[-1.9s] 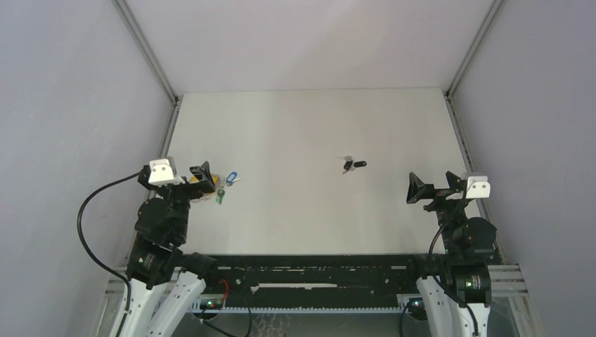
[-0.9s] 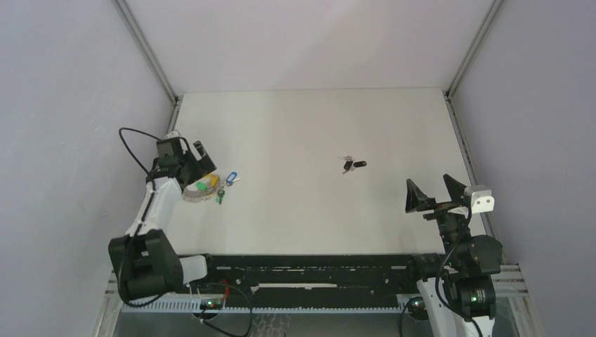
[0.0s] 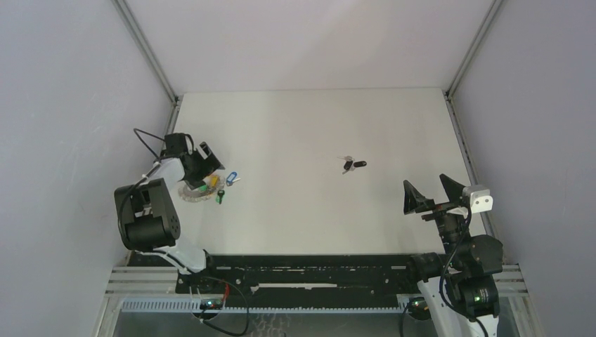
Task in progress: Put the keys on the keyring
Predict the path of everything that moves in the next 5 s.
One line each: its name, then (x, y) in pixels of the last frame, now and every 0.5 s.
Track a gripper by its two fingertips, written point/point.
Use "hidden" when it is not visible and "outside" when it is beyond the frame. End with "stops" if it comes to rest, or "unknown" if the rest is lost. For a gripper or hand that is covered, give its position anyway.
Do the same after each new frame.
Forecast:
large keyring with colored tags: (209, 187) (232, 189) (255, 190) (276, 192) (281, 193) (287, 194) (294, 196) (299, 197) (297, 198) (297, 198) (303, 196)
robot's left gripper: (207, 183)/(224, 169) (240, 180)/(258, 169) (275, 187)/(293, 180) (246, 189)/(264, 179) (248, 193)/(262, 185) (262, 187)/(268, 185) (279, 193)/(284, 192) (273, 195)/(283, 194) (257, 199)/(267, 195) (259, 199)/(269, 195) (265, 199)/(275, 195)
robot's right gripper: (406, 179)/(440, 173) (405, 180)/(440, 173) (405, 180)/(440, 173) (405, 180)/(439, 173) (405, 180)/(439, 173) (390, 181)/(421, 170) (335, 200)/(353, 184) (297, 210)/(310, 189) (296, 212)/(305, 195) (294, 208)/(300, 197) (297, 201)/(301, 196)

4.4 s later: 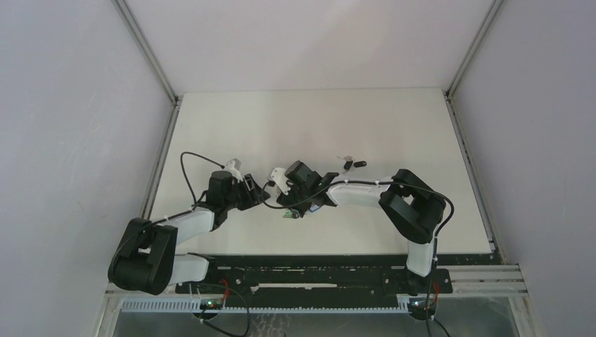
large keyring with colored tags: (296, 198) (302, 197) (307, 196) (308, 196) (309, 198) (310, 200) (310, 200) (304, 199) (297, 198) stops
robot's left gripper: (259, 199)/(269, 195) (264, 198)/(274, 194) (275, 193)/(283, 191) (285, 193)/(294, 194) (292, 195)/(301, 194) (301, 194)/(306, 190) (301, 190)/(303, 188) (299, 188)/(301, 186) (295, 188)/(298, 187) (292, 188)/(295, 186) (292, 185)/(295, 183)
robot's right gripper: (294, 209)/(300, 196) (296, 202)/(300, 197) (304, 197)/(307, 194) (307, 197)/(309, 195) (311, 201)/(311, 201) (311, 202)/(311, 202) (309, 203)/(310, 203) (309, 203)/(311, 202) (307, 202)/(312, 196) (298, 200)/(305, 192) (293, 204)/(300, 194)

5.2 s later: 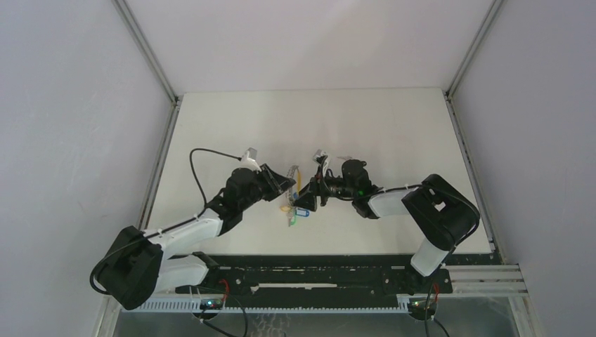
large keyring with colored tags: (294, 195) (294, 191) (294, 190) (293, 188) (293, 189) (294, 188) (296, 187) (298, 185) (299, 184) (300, 187) (307, 191)
robot's left gripper: (291, 183)/(294, 182) (288, 179)/(291, 177) (288, 179)/(291, 176) (288, 179)/(291, 176) (288, 179)/(291, 177) (288, 179)/(290, 177) (284, 179)/(286, 177) (278, 187)/(283, 184) (290, 192)/(293, 190) (286, 186)/(288, 185) (278, 175)/(284, 174)
robot's right gripper: (293, 202)/(299, 192) (291, 198)/(297, 190) (287, 195)/(293, 186) (285, 196)/(289, 187) (284, 196)/(287, 187) (283, 196)/(286, 190) (285, 194)/(286, 191) (290, 192)/(291, 189) (289, 192)/(290, 189) (290, 195)/(291, 192) (297, 199)/(299, 196)

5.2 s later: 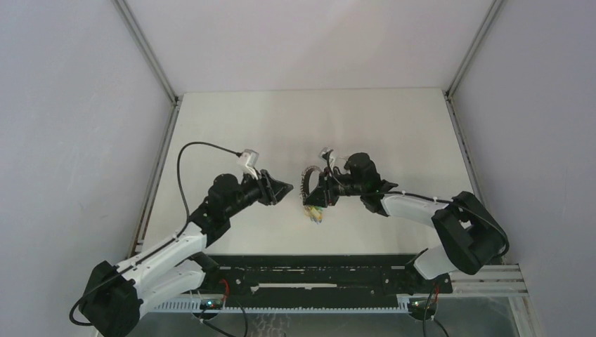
robot's left gripper: (284, 183)/(291, 185) (290, 190)/(296, 195) (285, 184)/(291, 189) (290, 184)/(295, 189) (295, 186)/(299, 192) (299, 189)/(301, 193) (299, 188)/(301, 191) (298, 186)/(299, 187) stops
robot's right gripper: (304, 200)/(307, 198) (308, 190)/(309, 189) (304, 187)/(304, 187) (303, 191)/(303, 191) (305, 194)/(305, 193) (305, 196)/(305, 195) stops

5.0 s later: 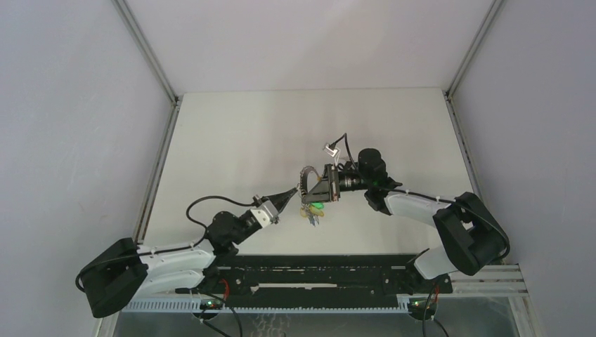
large keyring with colored tags: (312, 194) (306, 198) (300, 203) (298, 204) (301, 203) (304, 204) (306, 206) (314, 214) stops
robot's left gripper: (297, 189)/(297, 189) (293, 191)/(293, 191) (293, 194)/(293, 194) (298, 193)/(298, 193) (301, 194)/(301, 194) (303, 196)/(303, 196) (304, 196)/(304, 196) (291, 186)/(299, 197) (295, 193)/(305, 205) (310, 202)/(318, 211) (309, 209)/(315, 215)
robot's right gripper: (303, 198)/(304, 198) (313, 198)/(317, 192) (310, 203)/(313, 188) (303, 200)/(303, 191) (305, 199)/(305, 193) (306, 198)/(305, 193) (305, 198)/(305, 196) (308, 198)/(308, 197) (318, 193)/(319, 191) (334, 215)/(338, 213) (334, 219)/(339, 217)

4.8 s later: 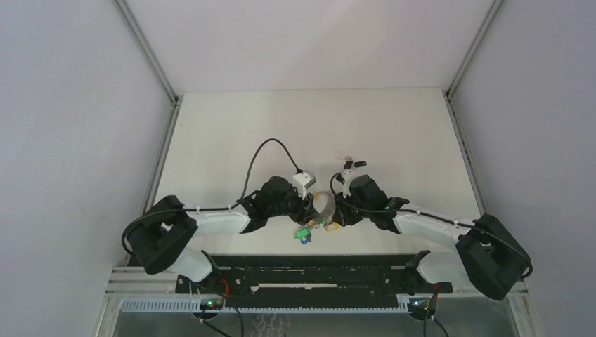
robot's left gripper: (312, 207)/(318, 214) (308, 214)/(312, 218) (309, 216)/(311, 218) (308, 216)/(310, 218) (308, 216)/(310, 218) (304, 213)/(305, 215) (294, 209)/(298, 212) (298, 202)/(305, 207) (300, 201)/(307, 206) (300, 204)/(307, 208) (298, 207)/(305, 211)
robot's right gripper: (333, 219)/(338, 216) (330, 216)/(335, 213) (336, 201)/(340, 200) (330, 206)/(334, 204) (325, 213)/(329, 211) (317, 219)/(319, 217) (319, 207)/(323, 204) (319, 207)/(325, 202) (316, 210)/(322, 203) (315, 208)/(320, 203) (313, 202)/(317, 198)

